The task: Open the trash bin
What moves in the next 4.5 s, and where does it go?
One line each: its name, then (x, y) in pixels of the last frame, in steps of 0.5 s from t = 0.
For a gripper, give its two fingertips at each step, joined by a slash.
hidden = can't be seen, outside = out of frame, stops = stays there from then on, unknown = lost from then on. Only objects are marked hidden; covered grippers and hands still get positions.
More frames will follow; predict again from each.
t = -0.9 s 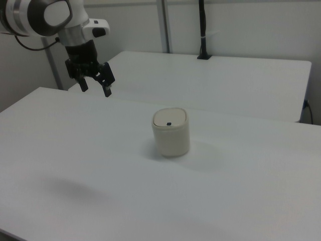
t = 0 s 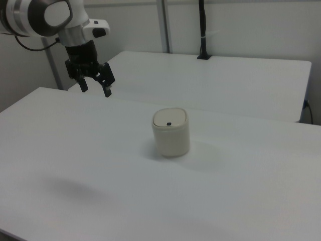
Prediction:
small cream trash bin with lid: (171, 132) (171, 132) (171, 132) (171, 132) (171, 132) (172, 131) (172, 129) (172, 124) stops
gripper: (109, 95)/(87, 91) (123, 97)/(100, 96) (152, 93)/(147, 93) (168, 104)/(168, 104) (174, 121)/(173, 121) (174, 123)/(174, 123) (174, 105)/(174, 105) (148, 91)/(145, 89) (111, 94)/(96, 86) (105, 99)/(86, 91)

